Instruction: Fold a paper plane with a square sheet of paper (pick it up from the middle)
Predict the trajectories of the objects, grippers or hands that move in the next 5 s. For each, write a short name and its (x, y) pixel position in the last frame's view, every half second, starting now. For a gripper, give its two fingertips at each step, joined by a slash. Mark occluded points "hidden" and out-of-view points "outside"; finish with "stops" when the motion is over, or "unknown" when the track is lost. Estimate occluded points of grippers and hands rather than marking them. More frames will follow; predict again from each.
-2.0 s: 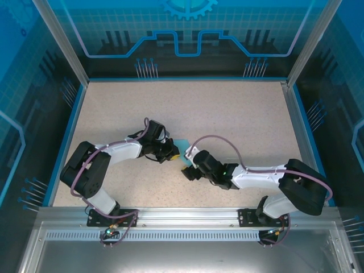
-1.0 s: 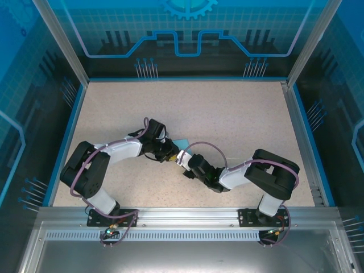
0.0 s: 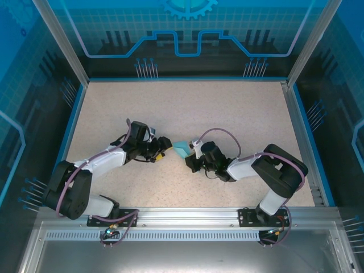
robot's left gripper: (164, 154)/(172, 147) (170, 155)/(176, 149) (173, 155)/(178, 151) (176, 156)/(180, 153) (178, 156)/(181, 153) (178, 156)/(182, 154) (180, 156)/(183, 154) stops

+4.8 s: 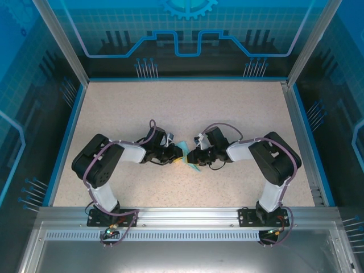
robot's left gripper: (181, 157)/(183, 156) (182, 157)/(184, 156) (182, 154)/(185, 153) (181, 154)/(184, 153) (179, 150)/(181, 149) (179, 148)/(181, 148) (181, 144)/(183, 143) (186, 155)/(187, 155) (188, 158)/(188, 158) stops
robot's right gripper: (186, 161)/(188, 162) (190, 164)/(192, 164) (191, 164)/(191, 164) (191, 164)/(191, 164) (192, 164)/(192, 164) (192, 164)/(192, 164) (192, 164)/(192, 164) (192, 164)/(192, 164) (192, 164)/(192, 164) (194, 168)/(196, 168) (196, 170)/(199, 170)

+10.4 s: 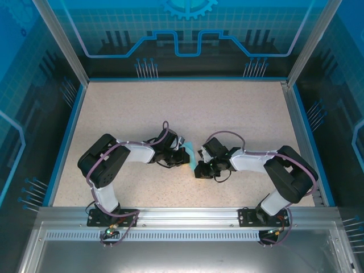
robot's left gripper: (189, 162)/(189, 162) (189, 162)/(190, 162) (189, 162)/(190, 162) (188, 158)/(189, 158) (185, 154)/(186, 154) (186, 155)/(186, 155) (186, 155)/(186, 155) (185, 155)/(186, 155) (185, 155)/(186, 155) (185, 155)/(186, 155) (183, 152)/(184, 151)
robot's right gripper: (196, 176)/(197, 176) (196, 174)/(197, 174) (193, 172)/(194, 172) (193, 172)/(194, 172) (193, 172)/(194, 172) (193, 172)/(194, 172) (189, 164)/(190, 165) (194, 172)/(195, 172) (198, 175)/(199, 175) (191, 168)/(192, 168) (192, 169)/(193, 169)

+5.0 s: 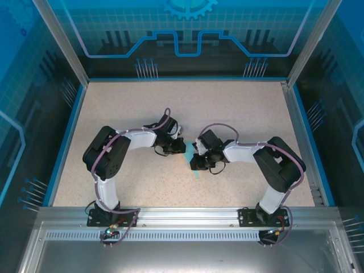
robot's left gripper: (183, 152)/(184, 152) (176, 143)/(176, 142) (173, 137)/(174, 137) (186, 154)/(186, 154) (185, 155)/(185, 155) (180, 150)/(181, 150) (176, 144)/(177, 144) (169, 140)/(171, 139) (166, 140)/(175, 138) (181, 150)/(194, 150) (180, 153)/(192, 154)
robot's right gripper: (192, 169)/(193, 169) (192, 168)/(192, 168) (192, 168)/(192, 168) (192, 168)/(192, 168) (192, 169)/(192, 169) (191, 168)/(192, 168) (191, 168)/(191, 168) (189, 167)/(193, 167) (203, 148)/(217, 150) (220, 150)/(237, 156) (221, 150)/(238, 155)

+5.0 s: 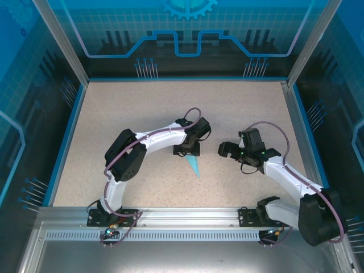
light blue folded paper: (190, 155) (190, 155) (190, 156) (192, 153) (197, 149) (202, 154) (199, 157) (197, 158) stops
robot's left gripper: (180, 153)/(192, 154) (182, 151)/(195, 152) (182, 153)/(190, 154) (183, 151)/(184, 151) (190, 144)/(190, 144) (197, 151)/(197, 151) (193, 155)/(193, 155) (190, 156)/(190, 156) stops
robot's right gripper: (221, 150)/(239, 155) (222, 150)/(239, 156) (222, 150)/(239, 156) (222, 151)/(239, 157) (219, 148)/(235, 153) (203, 155)/(210, 156) (200, 154)/(207, 156) (197, 155)/(206, 157) (194, 158)/(204, 160) (192, 164)/(202, 165) (191, 168)/(200, 168)

